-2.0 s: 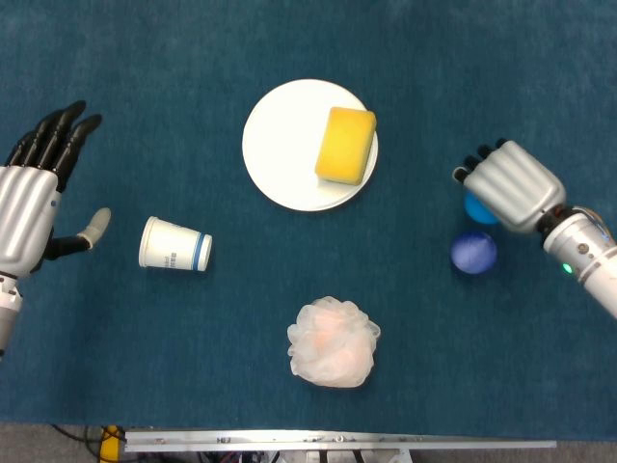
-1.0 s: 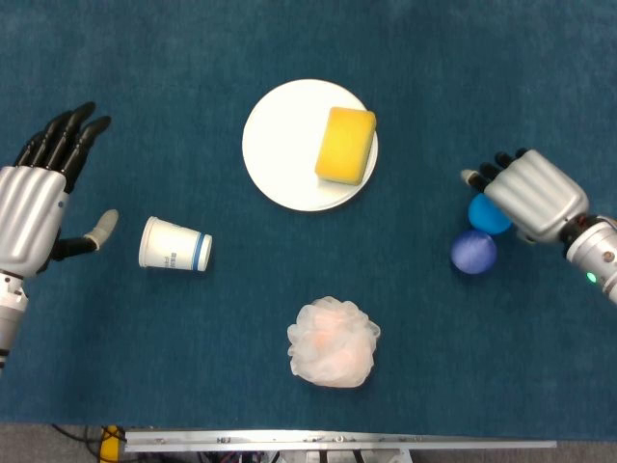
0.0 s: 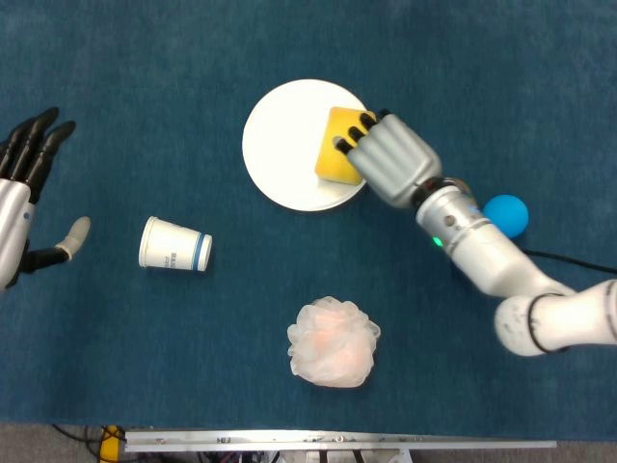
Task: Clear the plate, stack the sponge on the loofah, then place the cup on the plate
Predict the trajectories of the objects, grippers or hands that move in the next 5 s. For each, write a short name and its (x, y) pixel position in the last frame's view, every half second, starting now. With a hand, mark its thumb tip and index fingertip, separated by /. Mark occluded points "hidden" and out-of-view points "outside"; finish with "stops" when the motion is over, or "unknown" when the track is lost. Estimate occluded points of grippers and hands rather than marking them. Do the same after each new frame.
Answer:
yellow sponge: (345, 146) (345, 146) (344, 145) (339, 144) (335, 141) (339, 139) (340, 173) (346, 244) (348, 299) (346, 292) (346, 289)
left robot hand: (85, 220)/(72, 124) (71, 221)/(54, 126) (62, 218)/(43, 123) (55, 216)/(35, 120) (58, 216)/(37, 120) (60, 215)/(39, 119) (67, 214)/(48, 118) (78, 214)/(62, 118) (77, 215)/(61, 119) (82, 213)/(66, 118) (85, 211)/(72, 116)
right robot hand: (380, 189)/(336, 141) (363, 182)/(321, 133) (358, 174)/(316, 125) (349, 168)/(306, 120) (345, 162)/(306, 123) (353, 164)/(314, 120) (357, 203)/(316, 154) (373, 269)/(322, 231) (380, 313)/(324, 287) (384, 291)/(322, 257) (404, 243)/(347, 197)

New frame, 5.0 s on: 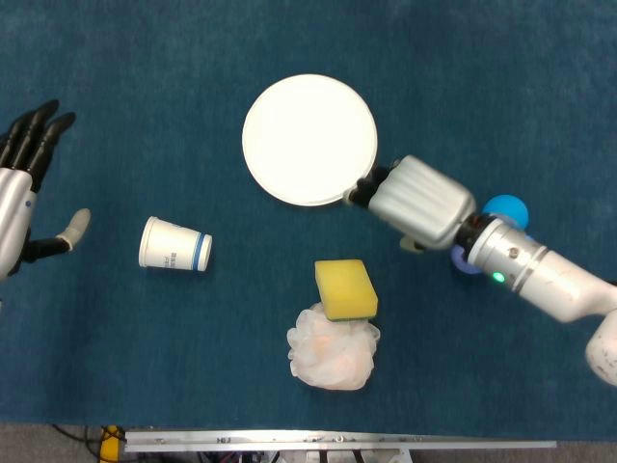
white paper cup: (174, 246) (174, 246) (174, 246) (174, 246) (174, 246) (182, 224) (234, 182) (286, 167) (294, 152) (308, 131) (308, 131)
left robot hand: (85, 211)/(72, 116) (127, 258)/(151, 176) (164, 262)/(203, 194) (164, 264)/(199, 199) (167, 273)/(198, 210) (178, 246)/(197, 204) (228, 203)/(247, 157) (280, 187)/(301, 145) (285, 176)/(309, 125) (253, 166)/(281, 96) (153, 147)/(158, 64)
right robot hand: (404, 243)/(347, 197) (444, 202)/(394, 143) (487, 197)/(443, 132) (503, 198)/(460, 132) (508, 200)/(467, 134) (516, 198)/(476, 130) (523, 202)/(484, 133) (529, 202)/(492, 133) (536, 200)/(499, 129) (553, 192)/(522, 119) (587, 190)/(563, 114)

